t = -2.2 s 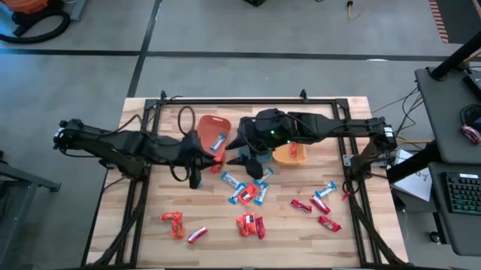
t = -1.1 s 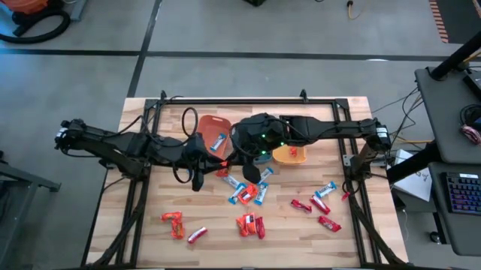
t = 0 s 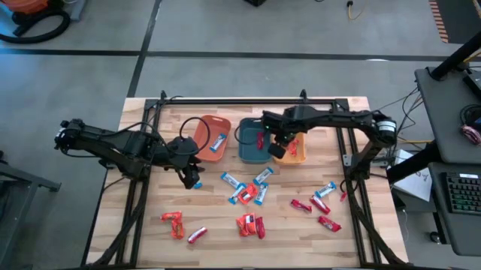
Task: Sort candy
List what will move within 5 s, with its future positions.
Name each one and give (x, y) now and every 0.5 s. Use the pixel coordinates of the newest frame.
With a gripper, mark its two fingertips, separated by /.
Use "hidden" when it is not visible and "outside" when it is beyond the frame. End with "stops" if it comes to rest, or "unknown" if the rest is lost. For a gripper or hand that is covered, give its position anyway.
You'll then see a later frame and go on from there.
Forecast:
robot's left gripper: (201, 163)/(204, 169) (195, 163)/(199, 169) (193, 164)/(198, 169) (188, 166)/(194, 170) (187, 176)/(194, 177) (189, 179)/(196, 179) (189, 181)/(197, 182) (193, 182)/(196, 183) (187, 186)/(187, 186) (189, 187)/(190, 187) (185, 186)/(192, 188)
robot's right gripper: (280, 140)/(280, 140) (281, 144)/(281, 144) (279, 146)/(282, 142) (277, 142)/(283, 134) (266, 128)/(273, 120) (263, 124)/(269, 116) stops

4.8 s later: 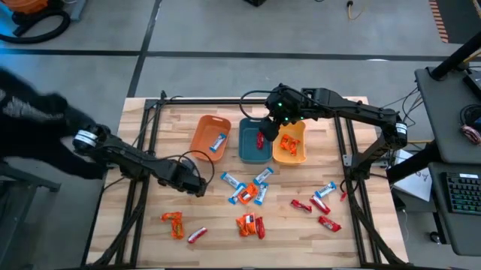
robot's left gripper: (186, 186)/(191, 188) (188, 187)/(194, 189) (190, 189)/(190, 189) (188, 192)/(188, 192) (192, 197)/(192, 197) (193, 196)/(194, 199) (196, 190)/(198, 199) (198, 188)/(199, 197) (197, 188)/(199, 196) (199, 191)/(200, 193) (199, 194)/(200, 195)
robot's right gripper: (263, 124)/(269, 116) (263, 124)/(269, 116) (263, 124)/(269, 116) (263, 124)/(269, 116) (258, 155)/(259, 146) (240, 178)/(242, 167) (242, 182)/(245, 171) stops

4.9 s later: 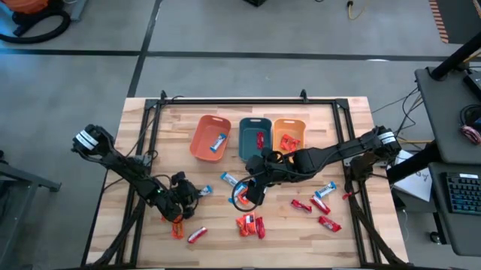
blue and white candy bar: (201, 194) (199, 194) (201, 164) (205, 137) (208, 132) (212, 137) stops
red candy bar: (301, 205) (301, 205) (301, 205) (301, 205) (301, 205) (301, 205) (301, 205) (301, 205) hidden hidden (266, 187)
robot's left gripper: (200, 193)/(200, 194) (199, 193)/(200, 194) (202, 175)/(203, 177) (206, 135)/(207, 136) (207, 133)/(208, 134) (207, 133)/(210, 135) (211, 128)/(216, 134) (220, 147)/(221, 155) (219, 152)/(219, 161) stops
robot's right gripper: (244, 182)/(248, 172) (243, 182)/(248, 172) (243, 181)/(248, 171) (245, 164)/(250, 155) (256, 148)/(262, 139) (260, 142)/(267, 134) (269, 165)/(275, 158) (296, 202)/(302, 194) (303, 211)/(309, 203) (303, 211)/(306, 206) (287, 208)/(287, 207)

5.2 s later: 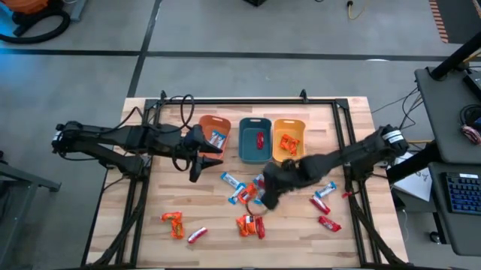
red candy bar: (266, 187) (261, 164) (256, 142) stops
robot's left gripper: (222, 152)/(223, 161) (222, 151)/(223, 160) (219, 153)/(221, 162) (216, 160)/(217, 168) (207, 192)/(210, 198) (217, 220)/(223, 225) (230, 226)/(236, 231) (237, 225)/(243, 229) (236, 223)/(242, 228) (238, 225)/(239, 225) (244, 218)/(244, 218)
robot's right gripper: (267, 189)/(268, 188) (254, 131)/(255, 130) (252, 128)/(258, 127) (247, 159)/(252, 157) (283, 200)/(287, 196) (294, 192)/(298, 185) (295, 172)/(300, 165) (295, 173)/(300, 166) (295, 173)/(300, 166) (295, 173)/(299, 165) (289, 182)/(291, 172)

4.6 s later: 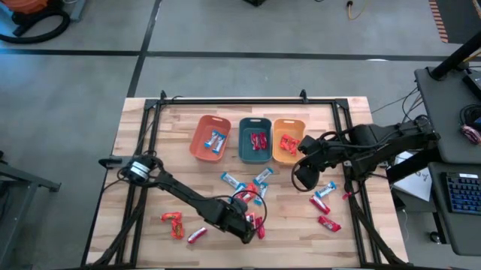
orange candy packet: hidden hidden (248, 197) (246, 195) (243, 193) (241, 192) hidden (287, 133) (292, 133) stops
robot's left gripper: (239, 225)/(239, 225) (247, 213)/(247, 213) (246, 195)/(246, 195) (240, 194)/(240, 194) (241, 191)/(241, 191) (235, 185)/(235, 187) (214, 164)/(214, 166) (203, 156)/(203, 158) stops
robot's right gripper: (295, 173)/(299, 165) (284, 187)/(284, 176) (254, 203)/(250, 190) (246, 193)/(244, 180) (242, 191)/(241, 185) (242, 183)/(242, 183) (271, 135)/(271, 135) (291, 122)/(291, 122) (294, 123)/(294, 123) (291, 123)/(295, 122) (283, 125)/(290, 123)

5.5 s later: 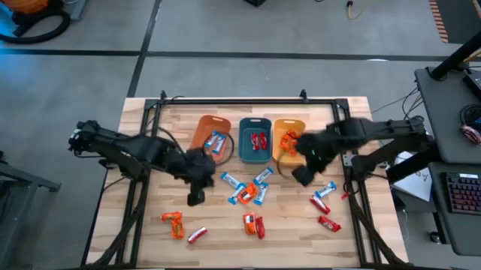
red and white candy bar: (197, 235) hidden hidden hidden hidden hidden hidden hidden (243, 157) (247, 146) (251, 139)
robot's left gripper: (213, 184)/(213, 186) (192, 225)/(192, 227) (199, 226)/(200, 235) (197, 225)/(200, 235) (198, 226)/(200, 234) (200, 229)/(201, 233) (203, 230)/(203, 231) (220, 209)/(220, 209) (246, 153)/(246, 154) (249, 137)/(250, 138) (253, 137)/(253, 138)
robot's right gripper: (298, 181)/(304, 177) (311, 198)/(315, 192) (311, 198)/(314, 191) (311, 198)/(314, 191) (311, 198)/(314, 191) (311, 199)/(315, 192) (312, 199)/(315, 192) (300, 201)/(303, 194) (274, 185)/(276, 178) (268, 175)/(271, 168) (267, 172)/(270, 165)

